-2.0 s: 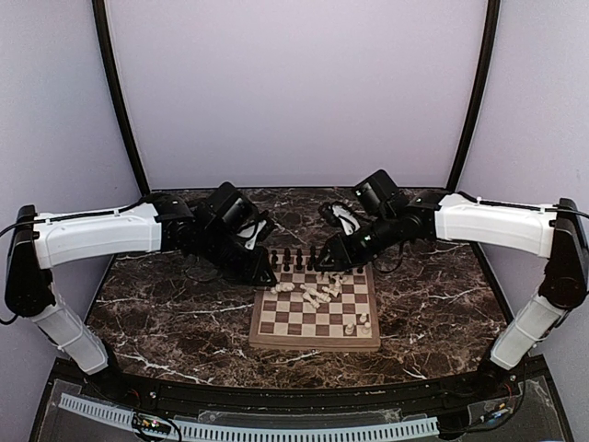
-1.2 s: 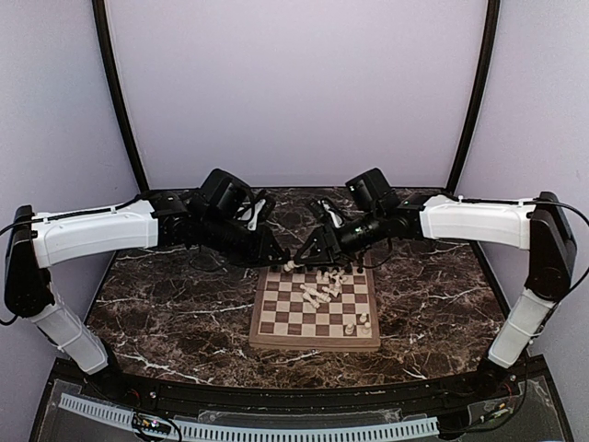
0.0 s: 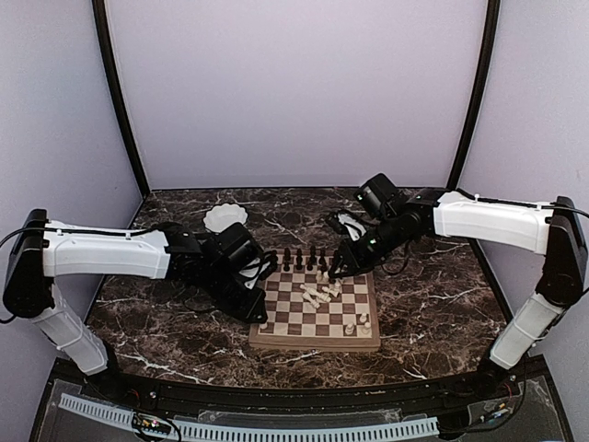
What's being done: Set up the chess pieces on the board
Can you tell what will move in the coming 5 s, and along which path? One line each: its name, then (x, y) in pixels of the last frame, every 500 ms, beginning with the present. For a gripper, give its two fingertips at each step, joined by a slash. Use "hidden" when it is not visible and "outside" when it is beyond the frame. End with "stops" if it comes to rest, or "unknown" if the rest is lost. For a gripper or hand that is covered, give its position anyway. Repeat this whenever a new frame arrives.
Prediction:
white knight: (327, 274) (329, 275) (329, 275) (327, 272) (319, 251) hidden hidden (306, 324) (306, 324) hidden hidden
robot's left gripper: (260, 318)/(265, 320) (263, 319)/(268, 322) (262, 319)/(271, 323) (260, 300)/(277, 307) (281, 257)/(294, 270) (210, 226)/(228, 230) (200, 236)/(219, 239) (207, 244)/(226, 248) (273, 274)/(288, 283) (302, 310)/(313, 322) (303, 317)/(310, 324)
robot's right gripper: (331, 275)/(335, 274) (334, 276)/(338, 275) (334, 276)/(338, 275) (332, 275)/(335, 274) (322, 254)/(325, 253) (293, 301)/(296, 298) (307, 326)/(310, 322) (302, 323)/(315, 310) (361, 252)/(377, 248) (361, 256)/(378, 252) (363, 258)/(379, 254)

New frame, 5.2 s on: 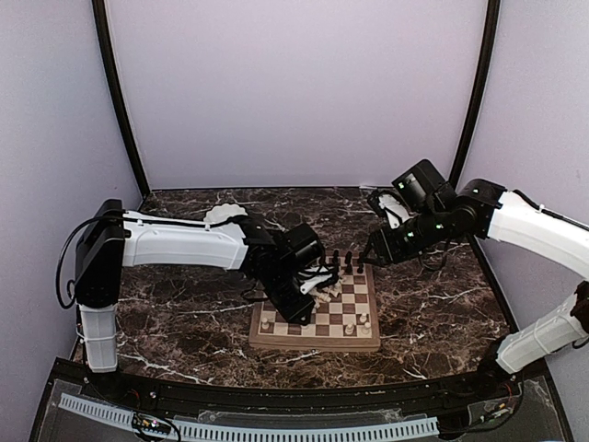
white pawn: hidden (306, 288) hidden hidden hidden (306, 288) (306, 288) (307, 287) (305, 277) (300, 262) (297, 267)
white queen: (318, 295) (318, 295) (318, 295) (318, 295) (318, 295) (318, 295) (318, 295) hidden (316, 285) (310, 271) (307, 275)
robot's left gripper: (302, 318)/(307, 323) (281, 315)/(285, 321) (278, 320)/(283, 325) (277, 320)/(286, 331) (278, 289)/(292, 303) (262, 263)/(278, 271) (257, 260)/(274, 268) (255, 259)/(272, 266) (259, 259)/(274, 257) (283, 268)/(294, 263) (288, 267)/(294, 261)
robot's right gripper: (363, 258)/(379, 254) (356, 262)/(372, 258) (352, 259)/(368, 256) (351, 260)/(367, 257) (349, 271)/(361, 266) (323, 301)/(330, 296) (321, 300)/(327, 294) (322, 303)/(326, 299) (324, 286)/(327, 282) (314, 280)/(318, 277) (309, 285)/(312, 281)

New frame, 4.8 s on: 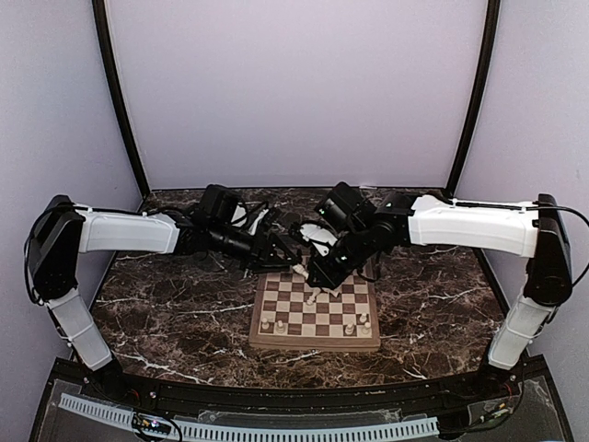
white pawn: (297, 267) (296, 268) (282, 269) hidden hidden (265, 313) (266, 314) hidden hidden (266, 314) (266, 314)
white queen: (307, 275) (307, 275) (315, 287) (320, 292) (322, 289) (324, 289) (325, 290) (325, 290) (324, 290) (319, 286) (310, 277)
robot's left gripper: (287, 267)/(296, 261) (291, 265)/(294, 262) (275, 262)/(278, 261) (270, 279)/(274, 282) (262, 295)/(266, 298) (265, 307)/(268, 310) (269, 310)/(272, 313) (264, 310)/(271, 317) (262, 297)/(271, 305) (265, 264)/(276, 266) (294, 275)/(301, 269)
robot's right gripper: (310, 284)/(313, 281) (309, 285)/(313, 281) (320, 299)/(324, 296) (323, 302)/(326, 299) (326, 299)/(330, 296) (327, 298)/(331, 296) (328, 300)/(332, 297) (328, 300)/(332, 297) (328, 300)/(332, 297) (323, 297)/(326, 293) (312, 286)/(315, 283)

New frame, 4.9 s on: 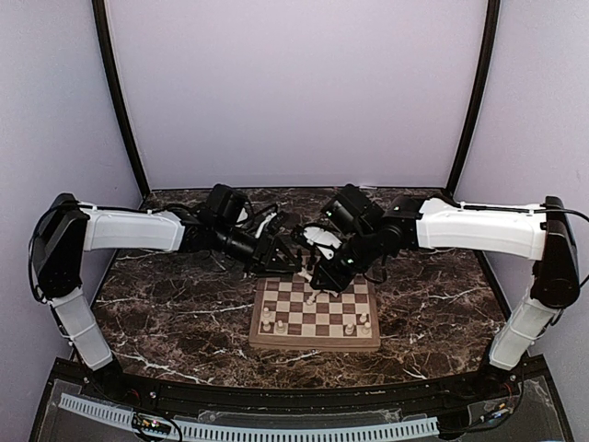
white queen: (310, 277) (309, 277) (308, 271) (306, 222) (306, 217) (305, 217) (306, 221) (307, 220) (307, 220) (307, 219) (317, 226)
robot's left gripper: (292, 273)/(300, 268) (299, 277)/(303, 272) (301, 271)/(303, 267) (298, 222)/(298, 218) (298, 219)/(297, 214) (297, 219)/(296, 214) (298, 223)/(297, 218) (300, 222)/(299, 217) (300, 221)/(300, 216) (300, 222)/(299, 215) (281, 226)/(286, 214)
robot's right gripper: (313, 286)/(315, 283) (311, 285)/(314, 282) (310, 282)/(318, 273) (333, 205)/(344, 209) (318, 212)/(326, 219) (311, 216)/(317, 222) (306, 215)/(309, 220) (303, 213)/(308, 218) (304, 218)/(307, 221) (305, 219)/(307, 221) (323, 221)/(326, 222)

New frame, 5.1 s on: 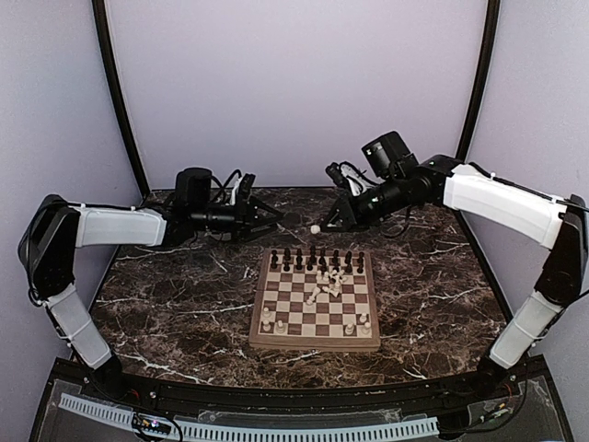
white queen: (319, 227) hidden hidden hidden (308, 325) stops
robot's left gripper: (276, 227)/(282, 217) (244, 242)/(258, 238) (232, 238)/(247, 236) (227, 243)/(242, 241) (224, 247)/(240, 245) (224, 248)/(239, 247) (227, 245)/(242, 243) (268, 246)/(280, 247) (248, 255)/(262, 251) (238, 245)/(250, 239) (239, 251)/(251, 245)
robot's right gripper: (322, 229)/(326, 229) (297, 279)/(301, 277) (304, 300)/(308, 296) (306, 322)/(310, 318) (308, 326)/(311, 322) (305, 331)/(313, 322) (309, 299)/(321, 289) (345, 284)/(353, 280) (322, 286)/(330, 273) (306, 298)/(313, 283) (298, 291)/(306, 282)

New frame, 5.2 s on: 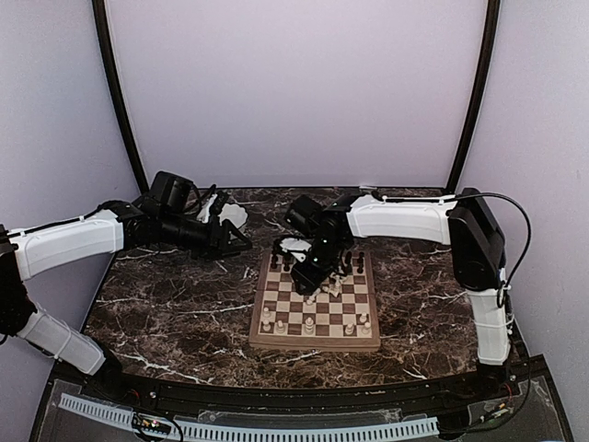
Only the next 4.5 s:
white bishop: (313, 296) (326, 309) (340, 323) (343, 328) hidden hidden hidden hidden hidden (341, 315)
robot's right gripper: (299, 293)/(307, 285) (306, 307)/(315, 298) (315, 300)/(324, 290) (330, 317)/(335, 305) (333, 329)/(337, 316) (334, 333)/(338, 320) (337, 331)/(341, 320) (337, 332)/(341, 321) (332, 326)/(335, 320) (325, 300)/(328, 296)

